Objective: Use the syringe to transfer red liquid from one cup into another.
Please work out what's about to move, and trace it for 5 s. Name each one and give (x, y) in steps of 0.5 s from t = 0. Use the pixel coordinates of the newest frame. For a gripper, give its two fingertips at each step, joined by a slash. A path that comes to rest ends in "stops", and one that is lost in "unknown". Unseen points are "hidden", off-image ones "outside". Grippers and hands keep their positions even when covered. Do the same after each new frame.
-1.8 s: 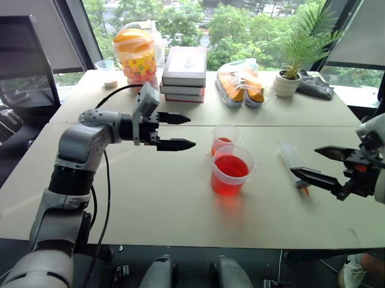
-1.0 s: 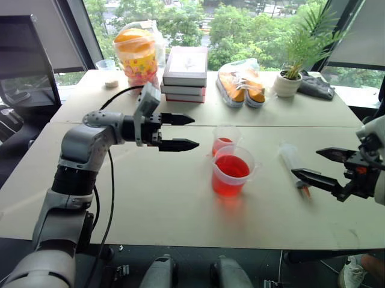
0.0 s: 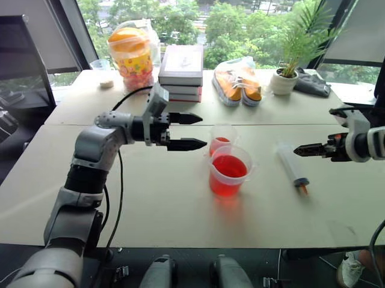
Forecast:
clear plastic syringe with orange tip: (294, 166) (289, 166) (291, 166) (299, 106) (261, 122) (235, 134) (231, 138) (231, 139) (232, 138) (232, 137) (228, 134)
left gripper: (203, 119)/(208, 143) (199, 124)/(205, 148) (199, 123)/(206, 147) (202, 118)/(208, 143) (210, 105)/(214, 131) (224, 95)/(227, 121) (238, 98)/(241, 116) (242, 108)/(243, 113) (242, 107)/(243, 111) (242, 103)/(243, 108) (237, 88)/(242, 105)
right gripper: (293, 151)/(299, 148) (269, 162)/(279, 159) (276, 163)/(283, 157) (282, 104)/(293, 94) (247, 120)/(263, 112) (223, 133)/(242, 126) (218, 138)/(238, 131) (219, 139)/(238, 131) (219, 140)/(238, 132) (219, 141)/(237, 133) (215, 139)/(233, 131)

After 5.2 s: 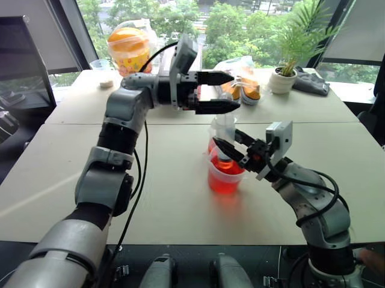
clear plastic syringe with orange tip: (225, 132) (236, 104) (233, 92) (229, 97) (228, 98) (227, 99) (226, 101) (225, 102) (223, 102) (245, 88) (278, 109)
left gripper: (235, 78)/(241, 105) (204, 80)/(210, 104) (201, 83)/(209, 106) (222, 49)/(239, 68) (233, 58)/(236, 62) (232, 60)/(235, 64) (230, 65)/(235, 70) (221, 64)/(231, 78) (208, 62)/(220, 82) (190, 114)/(192, 139) (196, 116)/(197, 142)
right gripper: (212, 137)/(231, 128) (221, 111)/(242, 103) (221, 89)/(239, 83) (217, 98)/(235, 93) (217, 100)/(234, 95) (215, 101)/(233, 96) (216, 100)/(234, 94) (213, 99)/(232, 93) (212, 99)/(230, 93) (233, 83)/(250, 77) (265, 103)/(278, 97)

